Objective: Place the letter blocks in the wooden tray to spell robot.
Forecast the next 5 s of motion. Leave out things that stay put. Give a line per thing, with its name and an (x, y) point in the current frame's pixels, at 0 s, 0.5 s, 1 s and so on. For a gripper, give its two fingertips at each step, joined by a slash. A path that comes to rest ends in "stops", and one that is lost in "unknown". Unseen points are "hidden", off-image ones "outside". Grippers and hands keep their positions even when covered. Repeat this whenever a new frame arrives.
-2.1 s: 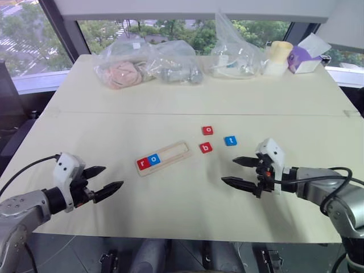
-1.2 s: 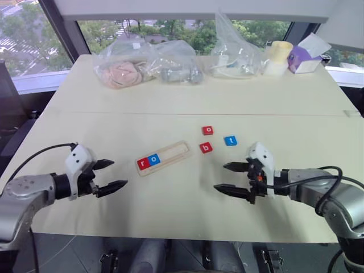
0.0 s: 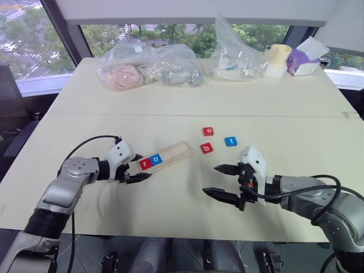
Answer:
wooden tray: (166, 159) (176, 160) (184, 161) (183, 162) (181, 162) (181, 162) (180, 162) stops
red letter r block: (146, 164) (155, 160) (163, 158) (163, 159) (160, 160) (160, 160) (159, 160) stops
blue letter o block: (156, 160) (166, 159) (174, 159) (174, 159) (172, 160) (171, 160) (170, 160) stops
red letter b block: (206, 148) (209, 148) (210, 148) (209, 147) (206, 146) (208, 144) (223, 146) (242, 156) (239, 161) (237, 167) (234, 166)
red letter o block: (208, 131) (209, 131) (210, 131) (208, 131) (206, 130) (205, 130) (204, 130) (203, 130) stops
blue letter t block: (231, 142) (233, 142) (233, 142) (231, 141) (229, 140) hidden hidden (226, 139) stops
left gripper: (143, 157)/(152, 175) (155, 152)/(158, 172) (166, 150)/(164, 171) (156, 146)/(157, 168) (138, 139)/(143, 161) (136, 137)/(145, 159) (147, 140)/(156, 164) (162, 151)/(168, 177) (163, 154)/(167, 182) (163, 158)/(166, 187) (157, 157)/(160, 184)
right gripper: (214, 168)/(202, 189) (218, 166)/(205, 186) (222, 166)/(208, 185) (221, 155)/(206, 171) (215, 134)/(200, 147) (209, 135)/(200, 145) (225, 141)/(216, 146) (248, 152)/(237, 157) (250, 157)/(238, 169) (251, 162)/(239, 181) (241, 162)/(235, 178)

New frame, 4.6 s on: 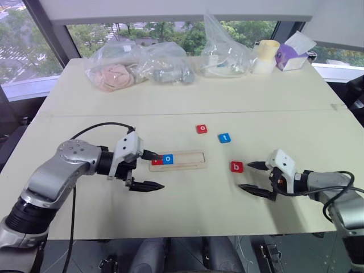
red letter b block: (237, 167) (234, 166) (212, 158) (184, 155) (177, 157) (178, 158) (177, 158) (177, 157) (176, 157) (174, 157) (173, 158)
left gripper: (163, 158)/(165, 186) (155, 157)/(159, 184) (139, 156)/(146, 180) (131, 156)/(140, 179) (135, 158)/(144, 181) (136, 158)/(146, 181) (138, 151)/(149, 173) (137, 148)/(147, 169) (136, 149)/(147, 170) (138, 149)/(149, 170) (139, 145)/(150, 166)
right gripper: (246, 164)/(238, 185) (239, 162)/(235, 177) (215, 153)/(213, 164) (187, 148)/(186, 161) (179, 149)/(178, 163) (181, 134)/(178, 153) (197, 126)/(187, 144) (201, 137)/(188, 150) (197, 143)/(185, 155) (197, 143)/(185, 155) (202, 134)/(189, 144)

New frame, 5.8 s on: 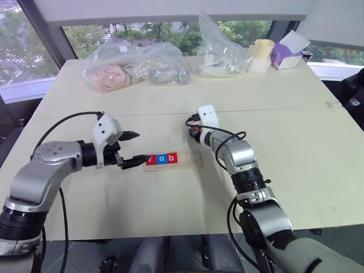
red letter o block: (196, 129) (230, 130) (234, 154) (226, 167) (226, 167) (223, 163) (212, 151) (188, 157) stops
left gripper: (140, 135)/(152, 156) (155, 141)/(165, 165) (164, 145)/(172, 169) (164, 148)/(171, 172) (165, 155)/(169, 182) (163, 157)/(166, 185) (151, 151)/(156, 177) (138, 153)/(145, 177) (142, 155)/(150, 178) stops
right gripper: (199, 126)/(190, 130) (235, 127)/(224, 130) (243, 146)/(228, 150) (241, 148)/(220, 155) (235, 153)/(225, 172) (227, 152)/(223, 173) (216, 146)/(213, 158) (189, 150)/(189, 163) (186, 150)/(186, 162) (182, 135)/(182, 158) (190, 127)/(183, 147)

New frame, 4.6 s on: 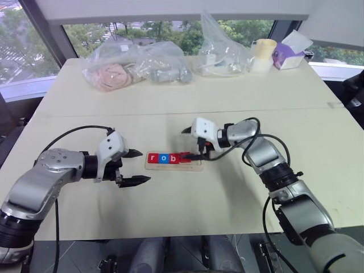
blue letter t block: hidden hidden hidden (222, 137) (221, 137) (222, 140) (232, 156) (234, 164) (235, 164) (235, 164) (221, 161)
left gripper: (143, 154)/(151, 178) (144, 153)/(152, 177) (147, 150)/(155, 174) (158, 141)/(167, 165) (160, 141)/(169, 164) (163, 142)/(172, 164) (168, 148)/(177, 170) (169, 152)/(177, 175) (169, 153)/(174, 180) (168, 156)/(172, 184) (159, 156)/(164, 182)
right gripper: (181, 133)/(181, 157) (189, 127)/(183, 148) (196, 125)/(188, 145) (237, 117)/(218, 126) (230, 126)/(216, 133) (227, 136)/(217, 141) (236, 153)/(226, 157) (249, 146)/(226, 154) (248, 148)/(235, 165) (240, 157)/(236, 173) (223, 155)/(221, 167)

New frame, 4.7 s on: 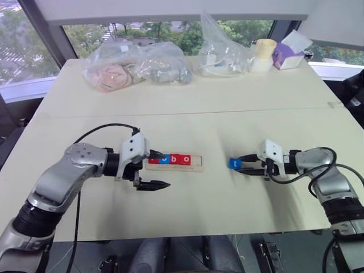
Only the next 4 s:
blue letter t block: (235, 164) (211, 159) (199, 159) (198, 159) stops
left gripper: (167, 157)/(171, 185) (154, 155)/(160, 180) (150, 155)/(156, 179) (150, 155)/(157, 179) (150, 154)/(158, 178) (151, 154)/(158, 177) (151, 154)/(159, 177) (151, 153)/(159, 177) (136, 156)/(145, 177)
right gripper: (237, 158)/(235, 170) (214, 153)/(212, 166) (202, 152)/(200, 165) (199, 148)/(197, 167) (198, 148)/(194, 172) (196, 152)/(192, 176) (197, 149)/(193, 172) (194, 154)/(190, 177) (208, 135)/(199, 157)

